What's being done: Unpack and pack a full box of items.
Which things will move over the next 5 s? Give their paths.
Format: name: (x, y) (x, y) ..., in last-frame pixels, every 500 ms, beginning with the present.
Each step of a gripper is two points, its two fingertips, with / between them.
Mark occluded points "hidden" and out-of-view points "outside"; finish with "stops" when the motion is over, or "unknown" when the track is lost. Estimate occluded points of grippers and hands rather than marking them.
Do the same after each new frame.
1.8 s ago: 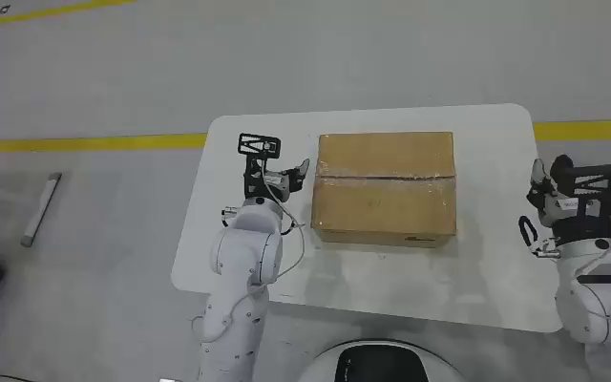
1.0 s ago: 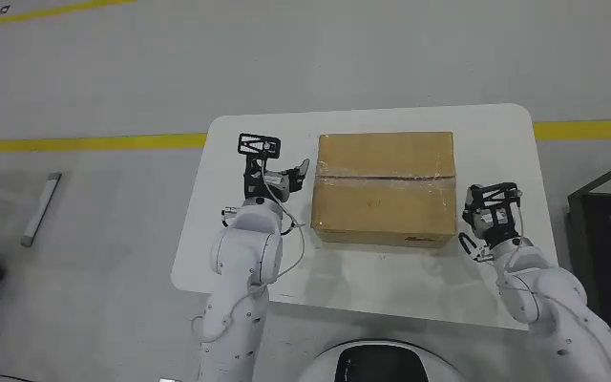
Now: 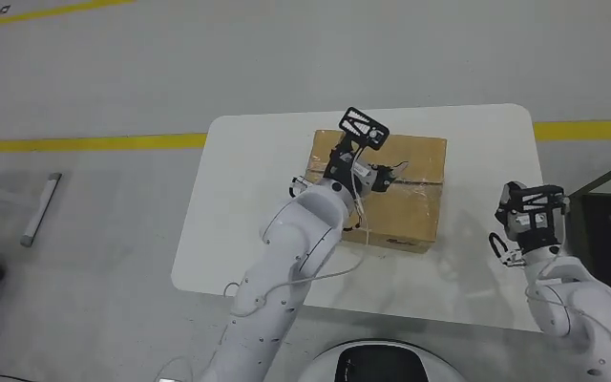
clear packing tape strip: (374, 179) (374, 179) (374, 179) (374, 179) (374, 179) (374, 179) (372, 179) (360, 177) (330, 172) (291, 160) (263, 154)
left gripper: (353, 137)/(408, 162) (385, 154)/(425, 194) (405, 164)/(435, 211) (407, 160)/(434, 204) (416, 164)/(442, 197) (425, 171)/(441, 188) (425, 174)/(434, 183) (404, 168)/(411, 173) (336, 150)/(342, 152) (252, 140)/(257, 140) (205, 140)/(211, 139)
right gripper: (505, 185)/(513, 182) (510, 191)/(518, 188) (512, 194)/(520, 191) (510, 194)/(517, 191) (507, 194)/(514, 191) (506, 195)/(514, 192) (505, 194)/(513, 191) (502, 184)/(510, 181) (473, 172)/(480, 169) (430, 177)/(435, 173) (422, 178)/(426, 175)

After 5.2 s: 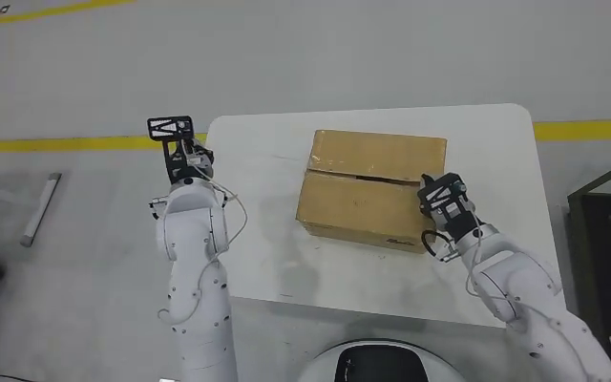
brown cardboard box: (372, 190) (373, 190) (374, 189) (374, 189) (374, 189) (376, 193) (382, 206) (384, 197) (383, 193) (380, 190) (371, 186)
clear packing tape strip: (256, 155) (261, 162) (285, 164) (295, 167) (295, 169) (296, 172) (295, 179) (297, 181) (296, 180) (295, 178) (289, 178)
left gripper: (191, 139)/(197, 138) (142, 139)/(199, 126) (279, 132)/(335, 146) (344, 134)/(390, 160) (363, 142)/(390, 171) (381, 155)/(391, 183) (391, 164)/(397, 188) (391, 103)/(400, 147) (375, 97)/(397, 140) (355, 106)/(392, 142) (335, 127)/(384, 152)
right gripper: (421, 178)/(425, 175) (427, 174)/(431, 170) (494, 163)/(500, 159) (520, 162)/(528, 158) (520, 167)/(527, 164) (517, 172)/(525, 169) (512, 177)/(520, 173) (525, 184)/(532, 180) (499, 189)/(505, 185) (463, 194)/(467, 189) (441, 190)/(444, 185)

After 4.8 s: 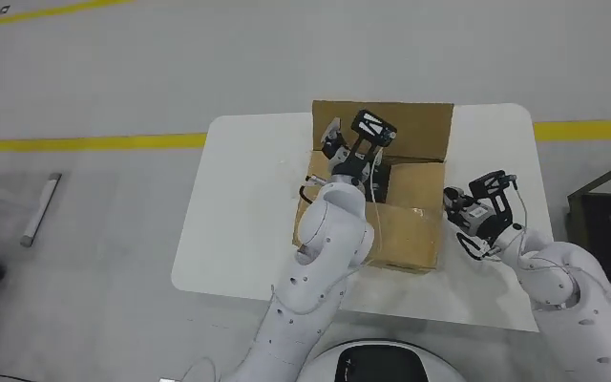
brown cardboard box: (373, 187) (368, 184) (368, 184) (368, 184) (366, 186) (364, 187) (364, 187) (364, 187) (366, 183) (366, 178) (364, 176)
clear packing tape strip: (290, 177) (288, 180) (288, 180) hidden hidden hidden hidden hidden hidden hidden (285, 193)
clear plastic bottle: (372, 213) hidden hidden (367, 212) (364, 213) (363, 214) (363, 214) (363, 214) (366, 210) (367, 204) (366, 202)
left gripper: (337, 118)/(384, 146) (333, 140)/(384, 161) (333, 140)/(384, 161) (287, 123)/(343, 151) (266, 127)/(325, 149) (254, 130)/(314, 147) (254, 130)/(314, 147) (254, 130)/(314, 147) (261, 126)/(319, 147) (284, 123)/(337, 152) (320, 134)/(359, 172)
right gripper: (443, 194)/(447, 189) (437, 184)/(441, 179) (441, 176)/(445, 171) (439, 185)/(443, 180) (428, 201)/(432, 194) (426, 213)/(428, 205) (429, 220)/(433, 203) (417, 225)/(422, 206) (425, 207)/(429, 197) (435, 191)/(438, 188) (437, 191)/(440, 188)

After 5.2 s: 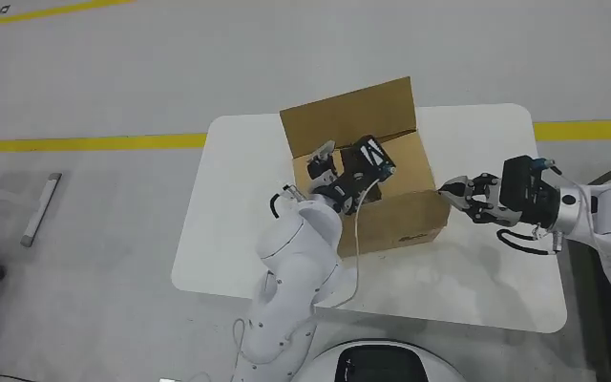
brown cardboard box: (364, 176) (364, 176) (364, 180) (365, 187) (365, 188) (360, 189) (354, 190) (348, 191) (343, 192) (337, 196) (337, 196)
clear plastic bottle: (366, 202) (366, 202) (366, 202) (366, 202) (365, 203) (360, 203) (356, 203) (352, 204) (348, 204) (334, 207) (334, 207)
left gripper: (332, 141)/(365, 181) (347, 155)/(371, 195) (339, 151)/(367, 191) (319, 141)/(358, 181) (317, 153)/(344, 180) (273, 156)/(304, 179) (229, 158)/(264, 178) (198, 164)/(237, 179) (177, 171)/(218, 182) (198, 142)/(241, 158) (315, 150)/(367, 156)
right gripper: (437, 192)/(440, 189) (445, 179)/(451, 163) (423, 216)/(426, 211) (429, 219)/(431, 214) (444, 182)/(447, 178) (426, 183)/(429, 179) (408, 185)/(411, 180) (405, 191)/(407, 186) (412, 200)/(413, 195) (409, 217)/(411, 210) (423, 201)/(425, 197)

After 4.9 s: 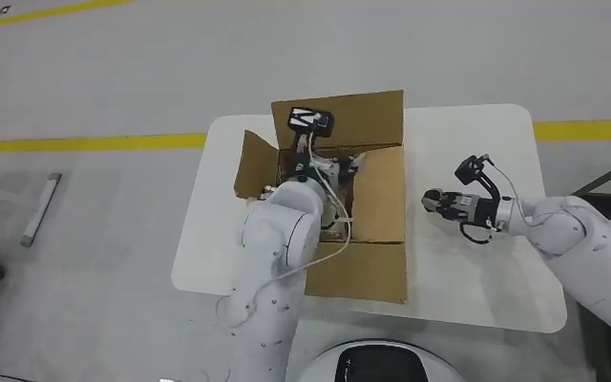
left gripper: (309, 144)/(365, 154) (339, 173)/(374, 166) (354, 192)/(377, 183) (373, 191)/(387, 184) (429, 192)/(440, 188) (458, 197)/(469, 195) (378, 186)/(411, 191) (311, 175)/(357, 197) (305, 174)/(351, 201) (305, 176)/(352, 202) (320, 177)/(369, 201)
right gripper: (422, 202)/(424, 197) (426, 201)/(428, 196) (411, 210)/(413, 204) (401, 213)/(402, 207) (431, 184)/(438, 176) (461, 164)/(467, 157) (467, 164)/(470, 157) (458, 174)/(457, 164) (432, 177)/(443, 162) (441, 172)/(450, 164) (452, 179)/(459, 173)

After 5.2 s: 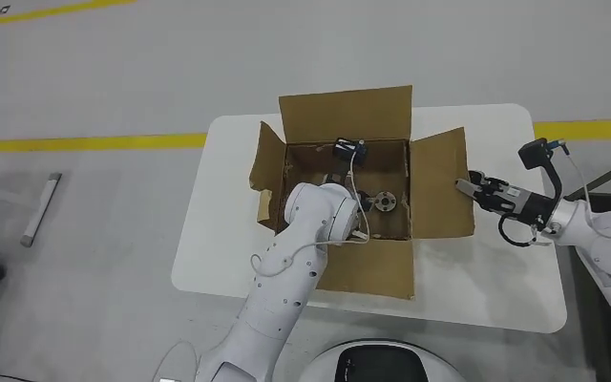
brown cardboard box: (348, 192) (348, 192) (347, 192) (344, 193) (351, 189) (374, 179) (395, 172) (401, 170) stops
clear plastic bottle: (345, 205) (345, 205) (346, 205) (345, 205) (346, 198) (342, 177) (311, 160) (268, 160) (249, 180) (273, 204) (287, 219)
small white spray bottle: hidden hidden (303, 210) (300, 211) (300, 211) hidden (344, 201) stops
round metal flange: (386, 202) (386, 202) (384, 202) (381, 202) (387, 199) (404, 190) (424, 184) (429, 182) stops
left gripper: (327, 177)/(378, 200) (326, 178)/(374, 200) (323, 191)/(365, 202) (324, 198)/(361, 205) (332, 193)/(358, 197) (328, 175)/(354, 178) (296, 157)/(326, 158) (252, 155)/(284, 153) (234, 175)/(266, 173) (258, 197)/(288, 196) (273, 210)/(301, 210)
right gripper: (455, 183)/(462, 177) (454, 182)/(462, 177) (453, 183)/(459, 177) (450, 184)/(456, 178) (458, 176)/(465, 169) (484, 160)/(491, 153) (508, 151)/(516, 145) (506, 141)/(523, 130) (484, 134)/(508, 117) (449, 140)/(462, 129) (428, 144)/(434, 137)

